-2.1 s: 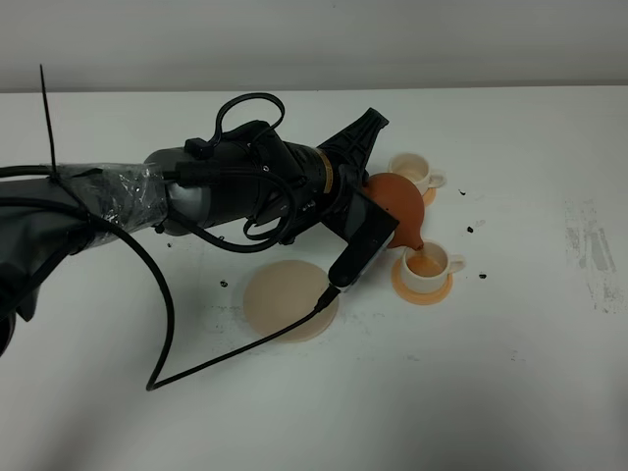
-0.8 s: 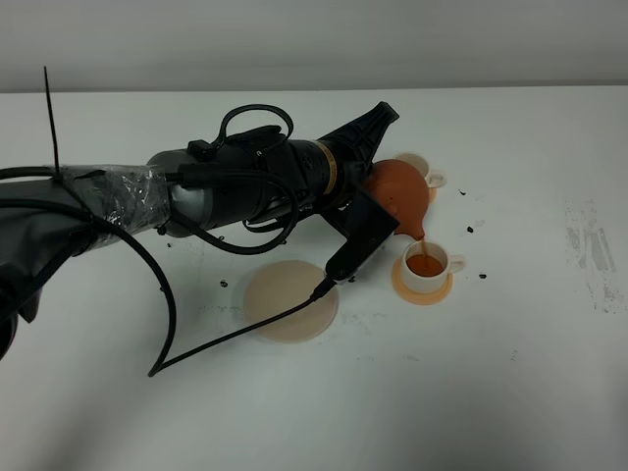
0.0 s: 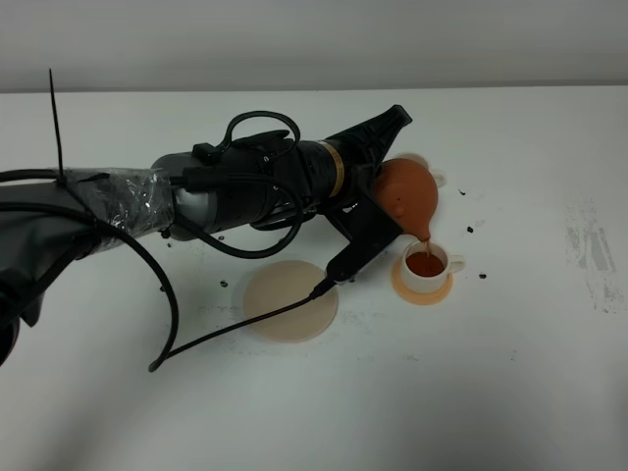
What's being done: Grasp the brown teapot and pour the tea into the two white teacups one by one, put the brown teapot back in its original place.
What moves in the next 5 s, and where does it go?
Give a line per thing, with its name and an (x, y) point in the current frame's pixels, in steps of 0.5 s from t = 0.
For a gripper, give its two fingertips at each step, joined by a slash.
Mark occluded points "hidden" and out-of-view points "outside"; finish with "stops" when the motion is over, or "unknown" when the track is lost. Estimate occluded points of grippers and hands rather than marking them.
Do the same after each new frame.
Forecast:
brown teapot: (404, 196) (406, 196) (407, 196) (407, 196) (409, 197) (402, 198) (389, 200) (394, 228) (407, 270) (397, 305) (391, 328)
black robot gripper: (374, 174)/(381, 166) (376, 173)/(383, 165) (378, 173)/(385, 165) (378, 173)/(385, 165) (378, 174)/(385, 166) (368, 180)/(374, 171) (350, 189)/(354, 179) (351, 221)/(354, 210) (363, 268)/(364, 256) (354, 302)/(355, 291) (348, 327)/(350, 315)

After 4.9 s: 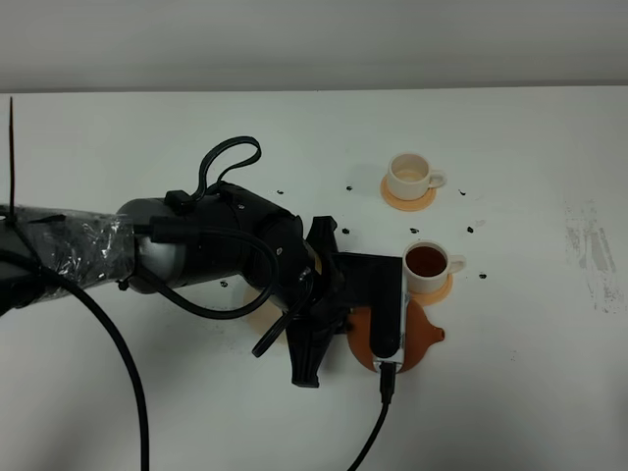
brown teapot: (389, 334) (402, 299) (370, 205) (346, 147) (347, 134) (360, 129) (363, 131) (364, 129) (364, 126) (373, 121) (376, 119)
black robot gripper: (346, 332)/(348, 320) (356, 300)/(357, 288) (330, 214)/(328, 203) (310, 157)/(308, 146) (312, 140)/(311, 129) (324, 132)/(324, 121) (326, 130)/(328, 119) (327, 126)/(330, 115) (329, 120)/(333, 110) (339, 112)/(344, 103) (343, 107)/(349, 98)

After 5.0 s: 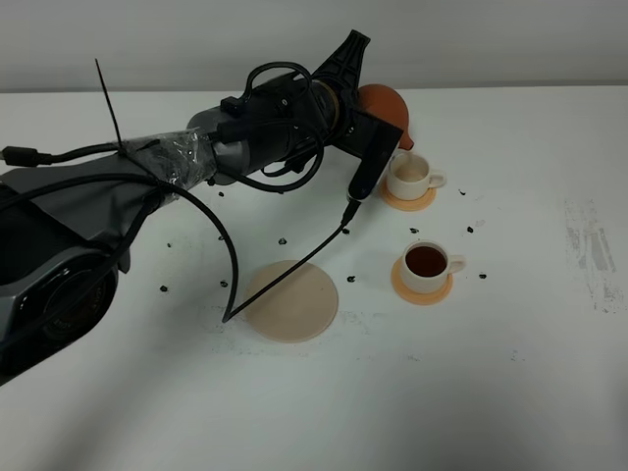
brown teapot: (376, 119) (375, 116) (376, 118) (378, 121) (380, 123) (383, 123) (384, 122) (385, 118) (386, 114) (389, 112) (391, 112)
black robot gripper: (343, 107)/(349, 98) (343, 103)/(349, 94) (346, 104)/(352, 96) (350, 106)/(356, 98) (353, 107)/(360, 99) (357, 105)/(363, 97) (359, 103)/(365, 95) (360, 99)/(367, 91) (362, 95)/(368, 87) (364, 92)/(371, 85) (367, 91)/(374, 84)

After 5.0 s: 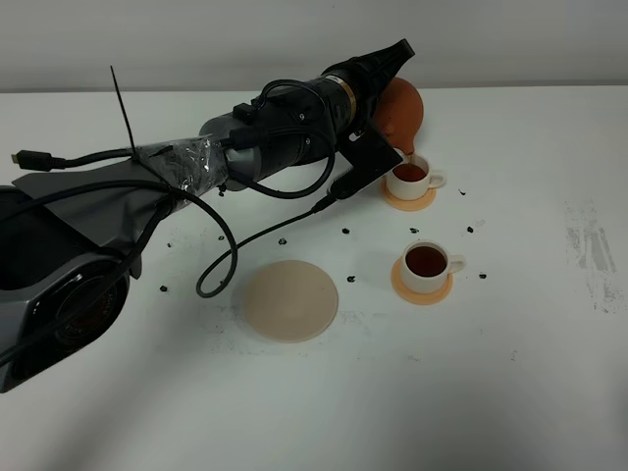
brown teapot: (391, 112) (392, 109) (394, 107) (395, 107) (396, 111) (401, 103) (394, 86) (365, 103) (337, 143) (317, 158) (323, 172)
black robot gripper: (367, 91)/(374, 84) (368, 88)/(375, 81) (371, 86)/(379, 79) (373, 86)/(380, 80) (375, 89)/(383, 83) (375, 84)/(383, 77) (359, 76)/(364, 67) (331, 112)/(329, 102) (311, 167)/(303, 158) (293, 185)/(284, 176) (298, 198)/(289, 190)

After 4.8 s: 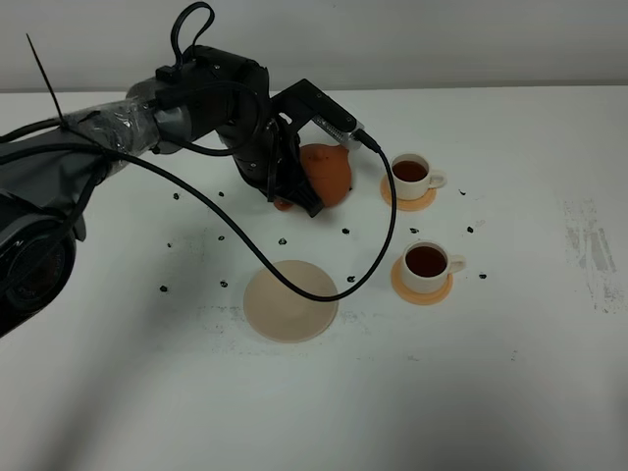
brown teapot: (318, 177) (331, 164) (315, 211) (292, 276) (289, 284) (287, 286) (286, 287) stops
black robot gripper: (294, 203)/(286, 195) (303, 190)/(294, 181) (285, 238)/(276, 230) (262, 302)/(253, 292) (257, 310)/(249, 300) (255, 311)/(246, 301) (256, 313)/(245, 299) (257, 317)/(242, 288) (232, 280)/(238, 227) (173, 263)/(190, 190) outside

